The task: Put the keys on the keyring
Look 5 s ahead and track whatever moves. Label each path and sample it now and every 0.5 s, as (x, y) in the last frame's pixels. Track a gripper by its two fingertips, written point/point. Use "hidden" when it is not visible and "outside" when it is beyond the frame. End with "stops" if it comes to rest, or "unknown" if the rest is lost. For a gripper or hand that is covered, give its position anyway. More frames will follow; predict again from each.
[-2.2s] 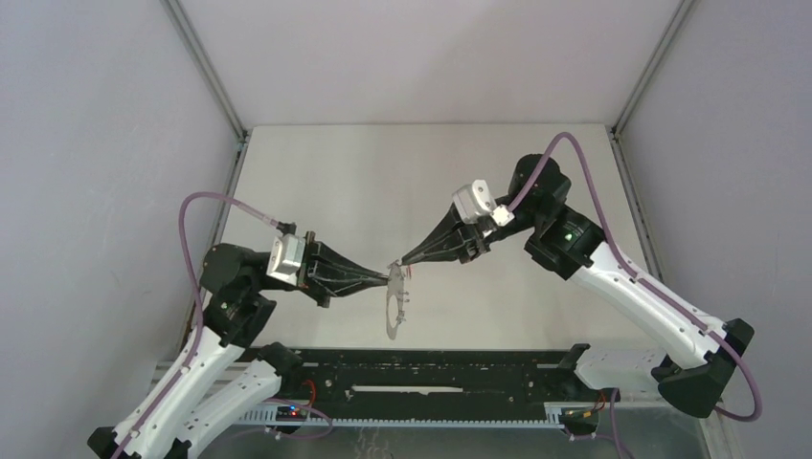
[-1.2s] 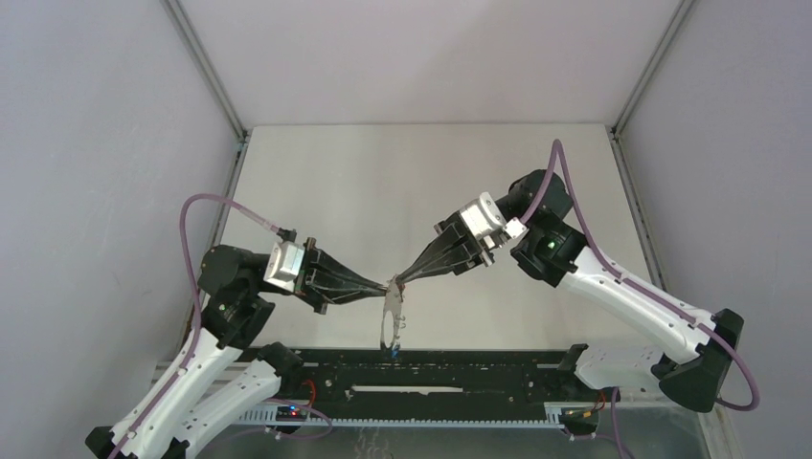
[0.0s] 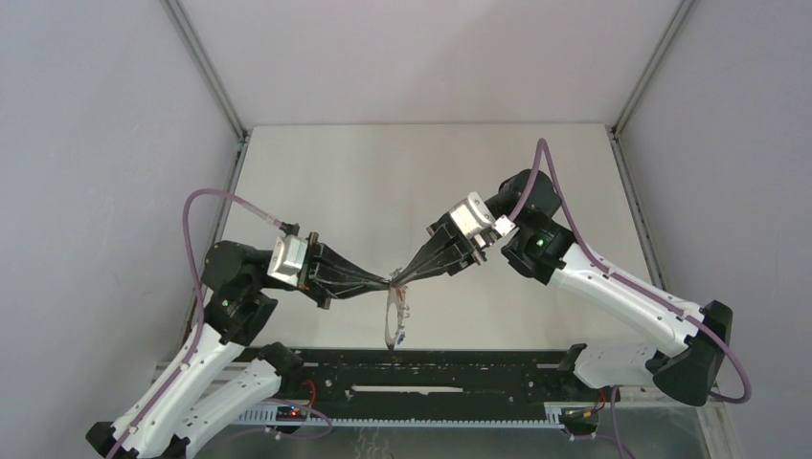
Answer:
robot's right gripper: (392, 283)/(392, 283) (396, 277)/(396, 277) (392, 279)/(392, 279) (392, 282)/(392, 282) (388, 282)/(388, 282) (387, 281)/(387, 281) (385, 279)/(385, 279) (396, 261)/(396, 261) (399, 268)/(399, 268) stops

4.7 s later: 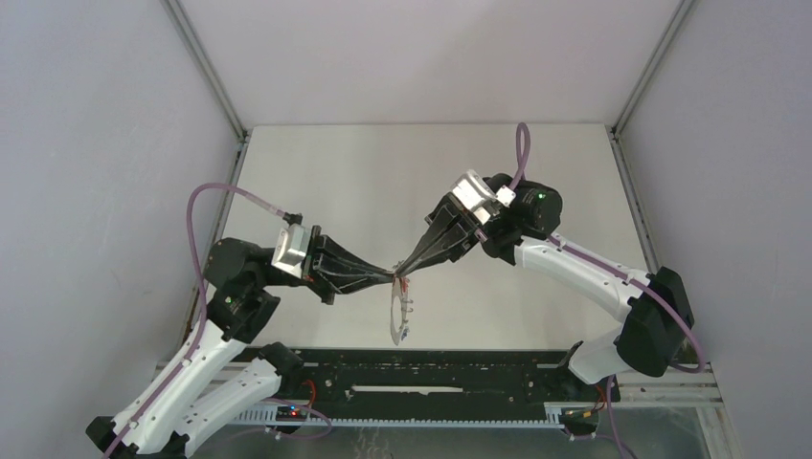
key with red tag: (402, 279) (402, 277) (402, 278) (401, 280) (401, 282) (402, 281) (405, 280) (403, 268) (404, 257) (409, 245) (419, 257)
robot's left gripper: (393, 276)/(393, 276) (393, 278)/(393, 278) (392, 278)/(392, 278) (392, 278)/(392, 278) (392, 277)/(392, 277) (392, 278)/(392, 278) (392, 279)/(392, 279) (393, 280)/(393, 280) (392, 287)/(392, 287) (384, 283)/(384, 283) (381, 288)/(381, 288)
robot's right gripper: (398, 272)/(398, 272) (397, 266)/(397, 266) (396, 269)/(396, 269) (396, 273)/(396, 273) (395, 277)/(395, 277) (393, 276)/(393, 276) (388, 277)/(388, 277) (384, 272)/(384, 272) (394, 250)/(394, 250) (408, 232)/(408, 232) (436, 271)/(436, 271)

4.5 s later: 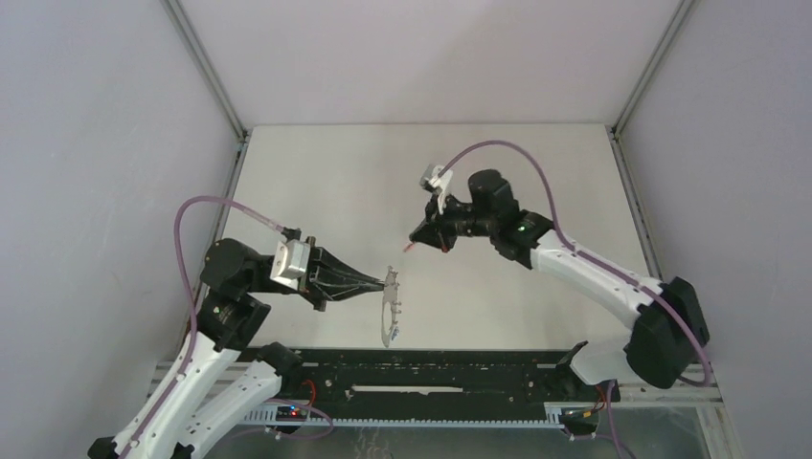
key with red tag: (410, 245) (419, 257) (429, 270) (431, 278) (433, 276) (433, 276) (433, 276) (431, 276) (430, 258) (428, 279) (424, 288)
robot's right gripper: (411, 236)/(411, 236) (436, 271)/(436, 271) (422, 266)/(447, 250) (422, 265)/(445, 249) (437, 272)/(447, 267) (433, 269)/(444, 263) (433, 269)/(440, 265) (435, 269)/(435, 269) (432, 249)/(432, 249) (429, 267)/(429, 267) (422, 278)/(422, 278)

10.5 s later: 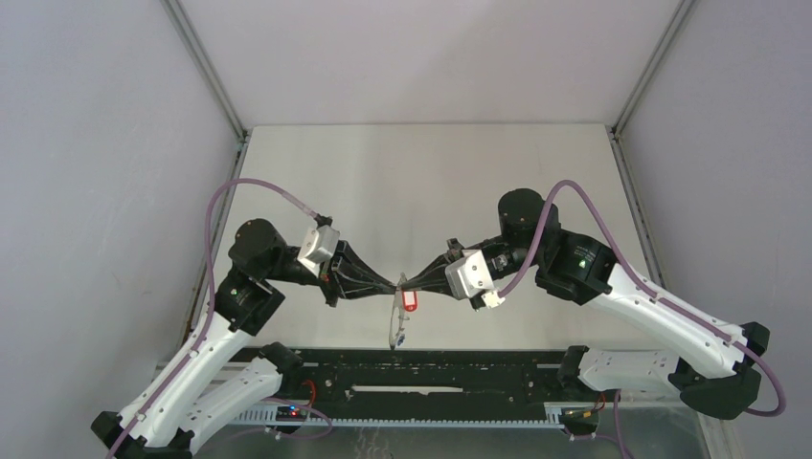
robot's right gripper: (402, 288)/(402, 288) (398, 291)/(398, 291) (408, 284)/(408, 284) (404, 285)/(404, 285) (403, 288)/(403, 288) (401, 290)/(401, 290) (398, 288)/(398, 288) (395, 289)/(395, 289) (389, 290)/(389, 290) (387, 292)/(387, 292) (381, 288)/(379, 285)

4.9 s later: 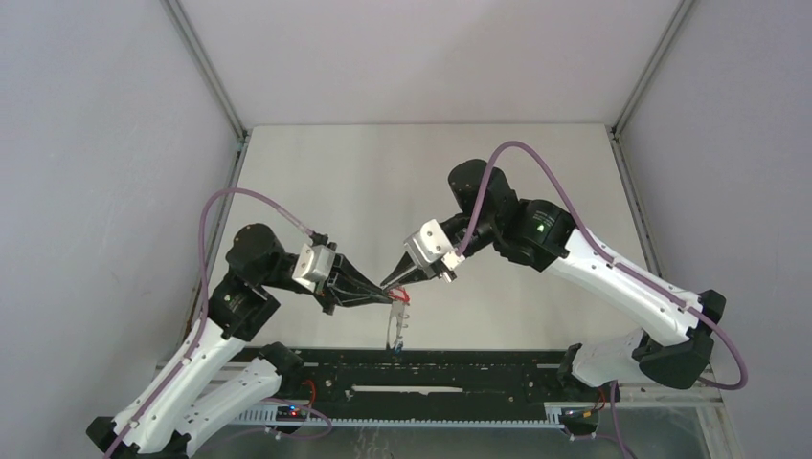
metal keyring holder: (396, 317) (396, 314) (395, 312) (395, 308) (396, 302) (397, 295) (397, 290) (396, 283) stops
key with red tag: (397, 293) (396, 285) (396, 279) (393, 272) (390, 264) (388, 257) (386, 251) (382, 244) stops
robot's left gripper: (393, 299)/(393, 299) (392, 287)/(392, 287) (390, 285)/(390, 285) (389, 284)/(389, 284) (388, 272)/(388, 272) (387, 263)/(387, 263) (388, 262)/(388, 262) (383, 248)/(383, 248) stops
robot's right gripper: (382, 289)/(381, 288) (381, 281)/(376, 270) (374, 276)/(370, 265) (374, 271)/(370, 263) (368, 259)/(365, 253) (361, 247)/(358, 242) (371, 208)/(361, 179) (393, 259)/(386, 218) (381, 261)/(377, 236) (380, 257)/(377, 243) (381, 254)/(380, 244)

